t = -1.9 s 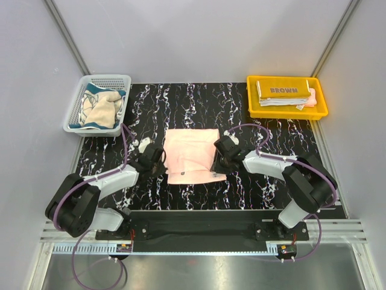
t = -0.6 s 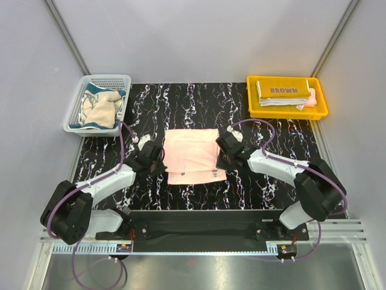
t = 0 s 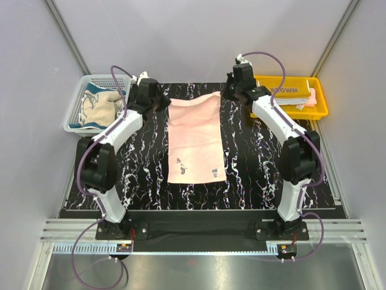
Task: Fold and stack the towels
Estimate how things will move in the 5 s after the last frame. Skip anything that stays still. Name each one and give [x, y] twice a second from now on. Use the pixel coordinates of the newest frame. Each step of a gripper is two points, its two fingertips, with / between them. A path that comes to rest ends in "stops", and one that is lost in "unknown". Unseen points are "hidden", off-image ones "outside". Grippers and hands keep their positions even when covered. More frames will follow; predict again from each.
pink towel: [195, 141] [195, 138] [197, 148] [197, 151] [197, 153] [197, 154] [197, 155] [197, 155] [197, 156] stops
robot's left gripper: [169, 101]/[169, 101] [167, 95]/[167, 95] [168, 116]/[168, 116] [171, 133]/[171, 133] [170, 140]/[170, 140] [170, 153]/[170, 153] [170, 153]/[170, 153] [168, 161]/[168, 161] [167, 167]/[168, 167] stops
robot's right gripper: [221, 94]/[221, 94] [217, 91]/[217, 91] [224, 117]/[224, 117] [225, 133]/[225, 133] [223, 143]/[223, 143] [226, 157]/[226, 157] [225, 158]/[225, 158] [225, 160]/[225, 160] [226, 168]/[226, 168] [226, 172]/[226, 172] [227, 169]/[227, 169]

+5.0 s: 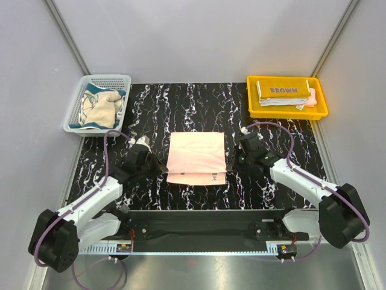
robot's left gripper: [167, 169]/[167, 169] [167, 175]/[167, 175] [165, 180]/[168, 179] [168, 129]/[171, 127] [187, 135]/[190, 134] [182, 136]/[184, 135] [180, 135]/[182, 134] [178, 130]/[181, 129] [171, 133]/[177, 130] [171, 137]/[178, 135] [173, 136]/[176, 134]
robot's right gripper: [227, 169]/[227, 169] [227, 175]/[227, 175] [225, 180]/[229, 181] [215, 141]/[221, 143] [206, 138]/[210, 139] [211, 137]/[215, 139] [221, 135]/[225, 137] [228, 133]/[231, 135] stops

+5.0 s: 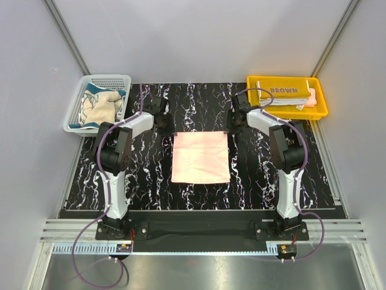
pink towel: [201, 158] [201, 154] [199, 145] [199, 140] [198, 144] [198, 143] [198, 144] [198, 145] [197, 147] stops
robot's left gripper: [173, 135]/[176, 134] [176, 131]/[176, 131] [176, 116]/[176, 116] [172, 121]/[172, 121] [170, 132]/[170, 132] [172, 121]/[172, 121] [172, 125]/[172, 125] [170, 130]/[170, 130] [167, 143]/[167, 143] [166, 148]/[166, 148] [166, 150]/[166, 150]
robot's right gripper: [225, 132]/[229, 133] [227, 130]/[227, 130] [227, 121]/[227, 121] [227, 121]/[227, 121] [225, 133]/[225, 133] [225, 117]/[225, 117] [226, 126]/[226, 126] [225, 126]/[225, 126] [225, 135]/[225, 135] [223, 144]/[223, 144] [224, 147]/[224, 147]

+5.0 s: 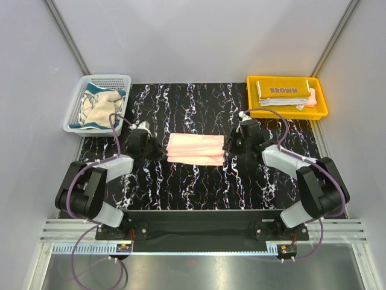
pink towel: [196, 149] [196, 150] [196, 150] [197, 150] [197, 150] [197, 151] [198, 151] [198, 151] [210, 143] [229, 114] [243, 91]
robot's left gripper: [166, 151]/[166, 151] [162, 152]/[166, 150] [183, 141]/[183, 141] [181, 157]/[181, 157] [188, 145]/[189, 145] [210, 159]/[210, 159] [212, 160]/[212, 160] [212, 160]/[212, 160] [204, 130]/[205, 130] [173, 142]/[174, 142] [172, 145]/[173, 145]
robot's right gripper: [224, 148]/[224, 148] [222, 150]/[227, 151] [218, 143]/[223, 145] [221, 163]/[225, 164] [224, 152]/[229, 154] [218, 142]/[225, 145] [218, 148]/[227, 151] [220, 150]/[221, 150] [231, 138]/[231, 138] [250, 97]/[250, 97] [260, 78]/[260, 78]

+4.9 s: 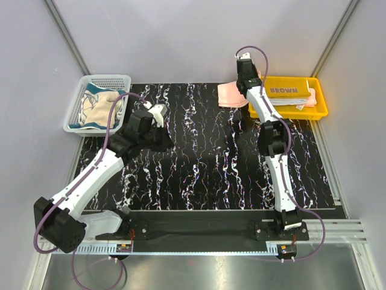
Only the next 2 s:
pink towel: [239, 92] [257, 83] [265, 80] [281, 84] [282, 86]
robot's right gripper: [258, 81]/[258, 81] [277, 73]/[277, 73] [287, 72]/[287, 72] [302, 73]/[307, 73] [288, 71]/[307, 74]

